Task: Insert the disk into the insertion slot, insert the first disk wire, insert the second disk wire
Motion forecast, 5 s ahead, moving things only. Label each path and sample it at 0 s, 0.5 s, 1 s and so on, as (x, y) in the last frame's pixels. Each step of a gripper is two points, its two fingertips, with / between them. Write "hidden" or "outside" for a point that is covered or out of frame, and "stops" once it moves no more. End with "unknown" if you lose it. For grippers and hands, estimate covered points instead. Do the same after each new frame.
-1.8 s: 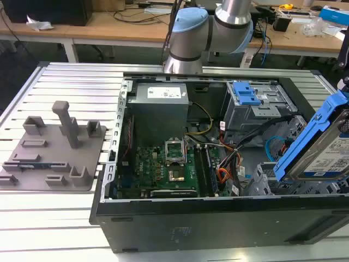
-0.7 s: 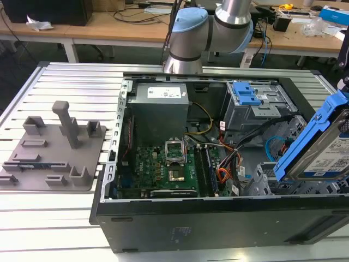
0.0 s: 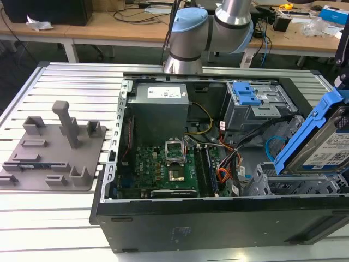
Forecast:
hard disk in blue caddy: (336, 136) (335, 135) (333, 133) (330, 131) (328, 131) (327, 132) (325, 133) (324, 133) (324, 134) (323, 135) (322, 136)
gripper: (332, 108)/(344, 124) (331, 108)/(343, 124) (328, 106)/(340, 121) (323, 103)/(334, 118) (322, 104)/(332, 119) (319, 105)/(330, 120) (318, 107)/(328, 122) (317, 108)/(326, 123) (316, 108)/(326, 123) (315, 109)/(325, 124) (314, 111)/(323, 125)

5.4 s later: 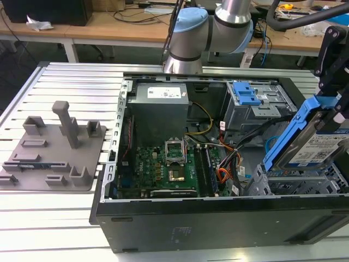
hard disk in blue caddy: (321, 137) (320, 139) (319, 140) (317, 142) (314, 146) (309, 151) (297, 165) (286, 178) (276, 192) stops
gripper: (313, 112)/(322, 127) (312, 113)/(321, 128) (311, 115)/(321, 130) (310, 118)/(319, 132) (307, 121)/(316, 136) (303, 126)/(312, 141) (298, 133)/(306, 148) (295, 129)/(309, 155) stops

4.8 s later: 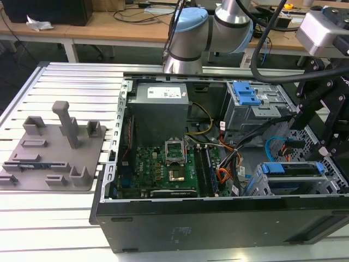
gripper: (295, 128)/(310, 155) (295, 128)/(310, 155) (291, 126)/(306, 152) (294, 126)/(311, 150) (298, 125)/(313, 150) (292, 121)/(307, 142) (299, 121)/(316, 140) (306, 124)/(323, 142) (304, 126)/(319, 145) stops

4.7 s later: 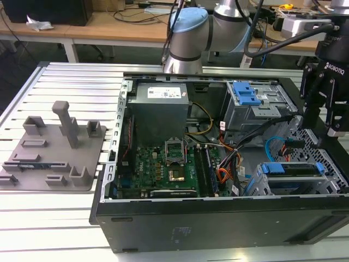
gripper: (306, 127)/(323, 145) (302, 125)/(318, 141) (299, 127)/(314, 143) (296, 131)/(310, 146) (298, 135)/(308, 146) (298, 135)/(308, 145) (299, 135)/(309, 145) (293, 134)/(302, 143) (294, 137)/(301, 144) (294, 138)/(301, 144) (296, 140)/(299, 143)

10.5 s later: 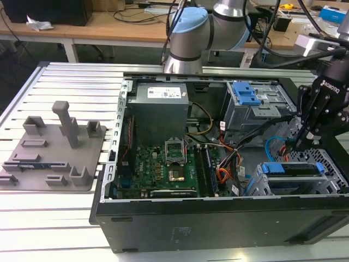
gripper: (298, 143)/(300, 145) (298, 144)/(300, 147) (299, 146)/(301, 148) (299, 145)/(300, 147) (298, 141)/(300, 144) (298, 141)/(300, 143) (300, 141)/(301, 144) (302, 144)/(304, 147) (305, 146)/(307, 149) stops

